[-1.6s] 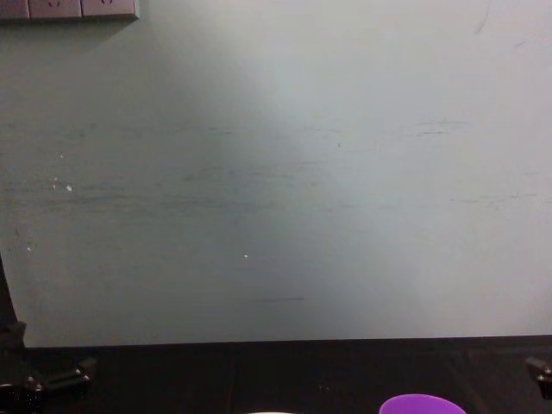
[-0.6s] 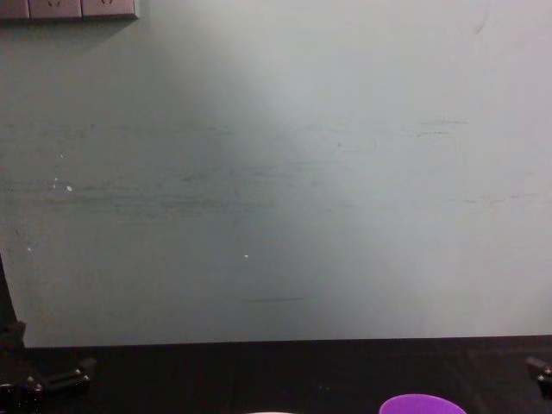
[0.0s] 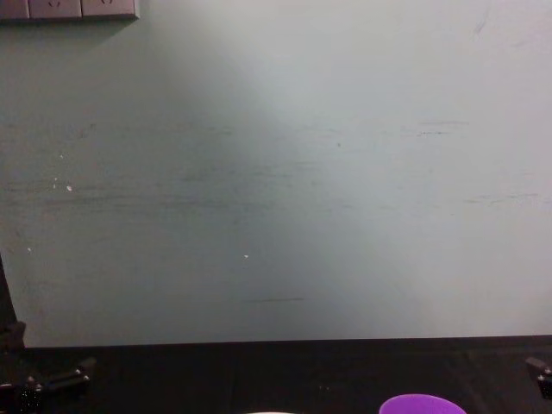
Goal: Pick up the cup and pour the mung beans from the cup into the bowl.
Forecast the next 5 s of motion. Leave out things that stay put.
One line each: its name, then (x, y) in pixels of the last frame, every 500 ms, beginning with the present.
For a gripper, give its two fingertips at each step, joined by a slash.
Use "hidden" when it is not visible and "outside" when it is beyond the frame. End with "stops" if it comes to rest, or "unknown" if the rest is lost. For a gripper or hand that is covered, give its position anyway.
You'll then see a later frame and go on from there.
robot's right gripper: (533, 369)/outside (533, 369)/outside (533, 369)/outside (533, 369)/outside (533, 369)/outside (533, 369)/outside (533, 369)/outside outside outside outside outside

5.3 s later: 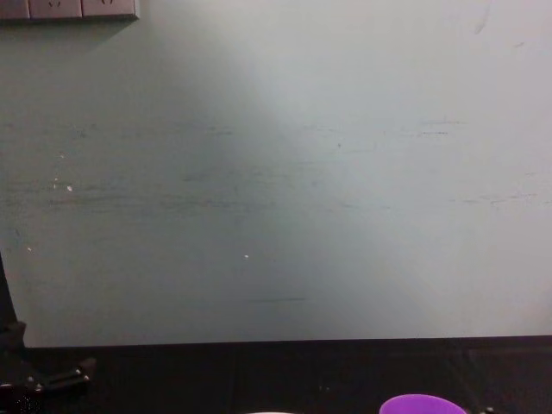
purple plastic cup: (422, 409) (418, 408) (417, 407) (414, 408) (417, 402) (457, 343) (482, 263) (486, 239) (485, 230) (485, 223) (485, 223)
robot's right gripper: outside outside/(417, 406) outside/(416, 409) outside/(410, 412) outside/(410, 404) (412, 334)/(447, 308) (442, 235)/(477, 221) (443, 188)/(478, 177) (443, 192)/(478, 181) stops

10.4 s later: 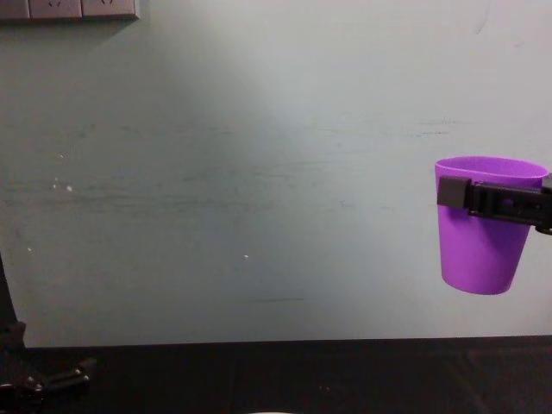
purple plastic cup: (485, 223) (485, 223) (485, 223) (485, 223) (437, 240) (388, 268) (379, 300) (362, 324) (354, 336) (346, 348) (338, 358)
mung beans: hidden hidden hidden hidden hidden hidden hidden (380, 337) (370, 346) (361, 354) (349, 366)
robot's right gripper: (443, 194)/(478, 182) (443, 194)/(478, 182) (443, 194)/(478, 182) (443, 194)/(478, 182) (397, 202)/(431, 187) (345, 260)/(382, 232) (348, 313)/(379, 263) (341, 356)/(356, 286) (341, 365)/(348, 291) (331, 380)/(327, 303) (327, 388)/(315, 312)

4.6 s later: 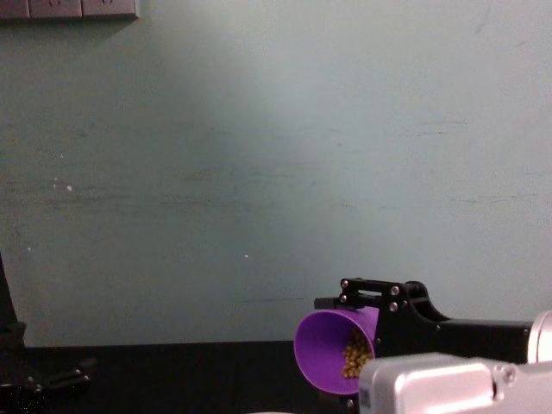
purple plastic cup: (344, 350) (338, 358) (336, 360) (337, 355) (338, 351) (338, 346) (338, 338) (338, 327) (366, 310) (394, 294) (422, 311)
mung beans: (359, 356) (347, 369) (336, 382) (333, 389) (325, 394) (317, 400) hidden hidden hidden hidden hidden
robot's right gripper: (331, 381)/(325, 305) (326, 389)/(313, 314) (326, 391)/(307, 319) (329, 391)/(308, 321) (329, 391)/(305, 323) (327, 384)/(301, 319) (328, 368)/(297, 310) (328, 361)/(293, 309) (337, 348)/(310, 289) (376, 316)/(384, 247) (388, 323)/(419, 276)

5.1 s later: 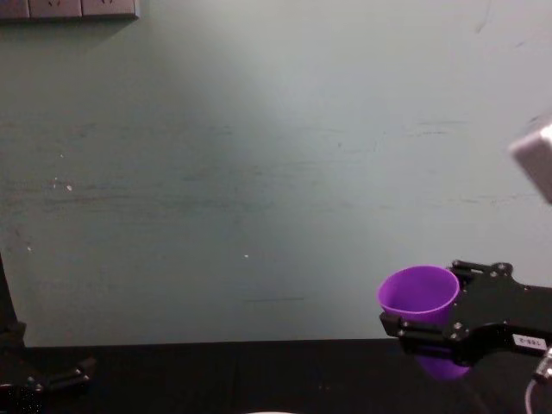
purple plastic cup: (428, 319) (428, 328) (428, 327) (434, 328) (437, 359) (435, 379) (433, 391) (435, 394) (438, 396) (441, 397) (442, 397)
robot's right gripper: (389, 322)/(423, 281) (389, 321)/(424, 289) (389, 320)/(424, 287) (394, 310)/(428, 286) (401, 344)/(432, 328) (398, 382)/(428, 356) (396, 409)/(426, 376) outside/(427, 384) outside/(431, 387) outside/(437, 382) outside/(437, 377)

